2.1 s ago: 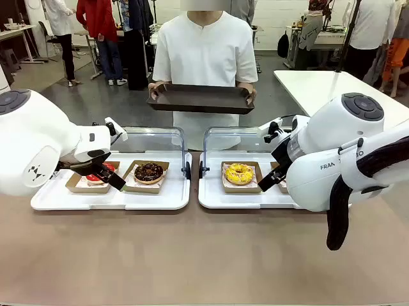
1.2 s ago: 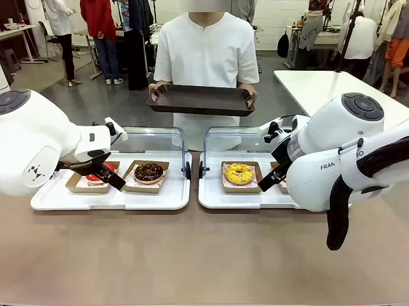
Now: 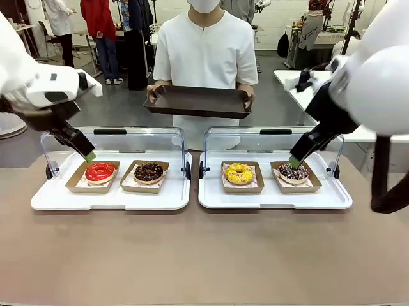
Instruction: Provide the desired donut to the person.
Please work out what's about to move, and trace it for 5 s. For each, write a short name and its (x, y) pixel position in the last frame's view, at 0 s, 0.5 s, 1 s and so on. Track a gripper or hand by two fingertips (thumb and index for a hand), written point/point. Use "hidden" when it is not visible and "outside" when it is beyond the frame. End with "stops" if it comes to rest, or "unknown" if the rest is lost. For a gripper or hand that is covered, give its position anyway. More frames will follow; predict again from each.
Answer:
dark serving tray with handles: (197, 102) (200, 100) (198, 100) (198, 100) (198, 100) (198, 100) (196, 100) (194, 99) (192, 98) (189, 99) (186, 99)
hand on the left: (153, 89)/(152, 101) (155, 87)/(154, 99) (153, 87)/(152, 99) (155, 87)/(153, 99) (156, 87)/(153, 99) (158, 87)/(154, 99) (157, 87)/(151, 99) (156, 87)/(150, 100) (153, 87)/(147, 100) (152, 86)/(145, 99) (150, 86)/(142, 99)
hand on the right: (248, 94)/(247, 106) (249, 92)/(248, 104) (248, 92)/(247, 104) (248, 92)/(247, 104) (248, 92)/(247, 104) (248, 92)/(246, 104) (246, 91)/(245, 103) (250, 86)/(252, 97) (261, 88)/(265, 101) (277, 96)/(281, 111) (292, 104)/(298, 121)
robot's left gripper: (96, 163)/(73, 148) (74, 141)/(48, 124) (76, 145)/(51, 129) (62, 130)/(47, 115) (27, 127)/(28, 111) (5, 134)/(12, 118) outside/(5, 121) outside outside/(1, 122) stops
robot's right gripper: (312, 153)/(288, 168) (334, 136)/(308, 153) (334, 136)/(308, 153) (355, 121)/(334, 130) (385, 124)/(384, 133) outside outside outside outside outside outside

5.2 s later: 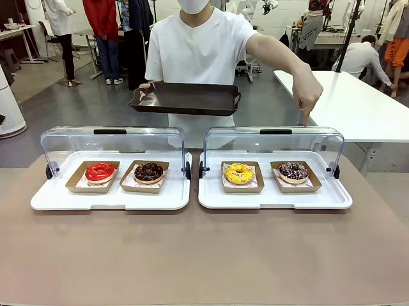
robot's left gripper: outside/(4, 123) outside/(4, 123) outside outside/(0, 104) stops
robot's right gripper: outside outside outside outside outside (392, 113)/(401, 135) (327, 126)/(334, 148) (303, 151)/(308, 171) (303, 157)/(309, 177) (303, 158)/(308, 177) (305, 173)/(312, 196)

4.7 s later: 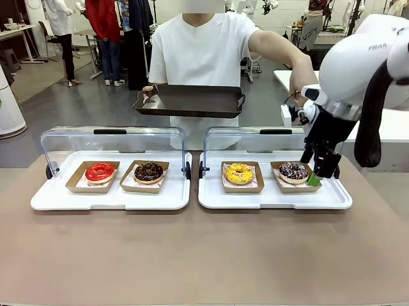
robot's right gripper: (304, 161)/(310, 182) (305, 176)/(311, 199) (299, 175)/(303, 194) (293, 173)/(297, 190) (294, 173)/(298, 190) (293, 176)/(297, 193) (289, 180)/(296, 198) (287, 179)/(293, 197) (283, 181)/(288, 199) (284, 181)/(290, 199) (285, 187)/(287, 196)

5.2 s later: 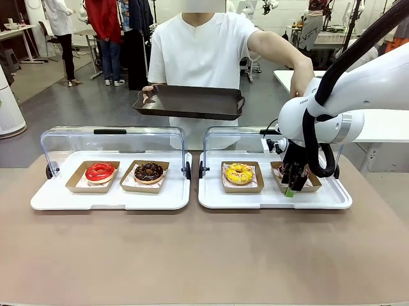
chocolate sprinkle donut in paper box: (295, 176) (296, 175) (299, 177) (302, 179) (310, 175) (324, 161) (332, 142) (336, 131) (335, 132) (334, 127) (324, 112)
dark serving tray with handles: (189, 102) (189, 102) (189, 102) (190, 102) (193, 102) (195, 102) (197, 101) (198, 100) (198, 101) (198, 107) (197, 117)
hand on the left: (153, 88)/(144, 102) (153, 88)/(144, 102) (153, 88)/(144, 102) (153, 88)/(145, 102) (154, 88)/(147, 102) (155, 89)/(148, 102) (156, 89)/(149, 102) (155, 89)/(150, 102) (152, 90)/(148, 102) (146, 93)/(142, 106) (139, 102)/(136, 115)
hand on the right: (293, 99)/(298, 120) (293, 99)/(298, 120) (291, 96)/(297, 111) (275, 91)/(280, 100) (250, 91)/(255, 103) (242, 91)/(246, 106) (243, 91)/(247, 104) (243, 91)/(248, 104) (245, 91)/(251, 104) (249, 94)/(256, 109) (252, 102)/(260, 119)
robot's right gripper: (286, 192)/(286, 192) (285, 190)/(286, 194) (286, 191)/(286, 191) (291, 190)/(291, 190) (299, 190)/(299, 190) (314, 170)/(314, 170) (319, 141)/(319, 142) (321, 139)/(321, 140) (320, 140)/(320, 140) (319, 138)/(319, 139) (310, 117)/(310, 118)

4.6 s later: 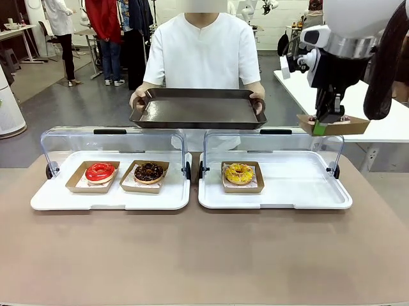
chocolate sprinkle donut in paper box: (333, 124) (322, 108) (325, 108) (325, 108) (313, 88) (268, 77) (241, 91) (239, 103) (238, 102) (236, 102) (237, 106)
dark serving tray with handles: (198, 109) (197, 119) stops
hand on the left: (144, 95)/(140, 108) (138, 103)/(135, 117) stops
hand on the right: (251, 96)/(258, 111) (252, 104)/(261, 120) (253, 105)/(263, 121) stops
robot's right gripper: (318, 134)/(318, 135) (308, 117)/(308, 117) (309, 117)/(309, 117) (309, 117)/(309, 117) (305, 107)/(305, 107) (245, 79)/(245, 80) (219, 103)/(219, 104) (222, 113)/(222, 113) (222, 112)/(222, 113) (218, 109)/(217, 109) (221, 114)/(221, 114)

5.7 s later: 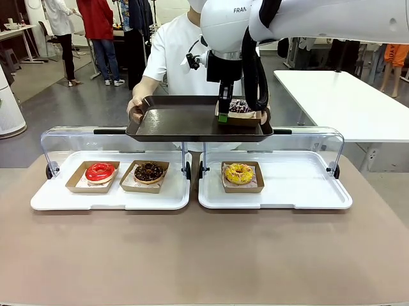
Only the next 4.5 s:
chocolate sprinkle donut in paper box: (238, 112) (237, 112) (236, 112) (233, 111) (233, 106) (235, 94) stops
dark serving tray with handles: (199, 119) (198, 119) (197, 119) (194, 119) (194, 113) (200, 100) (202, 100) (204, 101) stops
hand on the left: (141, 103)/(138, 118) (140, 104)/(137, 118) (138, 104)/(135, 118) (135, 104)/(132, 119) (135, 100)/(132, 115) (143, 88)/(141, 101) (150, 89)/(148, 101) (158, 91)/(155, 101) stops
hand on the right: (255, 104)/(263, 120) (254, 104)/(262, 120) (253, 104)/(260, 120) (252, 103)/(258, 119) (254, 98)/(258, 115) (255, 88)/(258, 101) (252, 88)/(255, 101) stops
robot's right gripper: (223, 115)/(222, 121) (225, 105)/(222, 120) (225, 102)/(223, 119) (279, 103)/(283, 123) (317, 132)/(321, 155) (320, 132)/(324, 155) stops

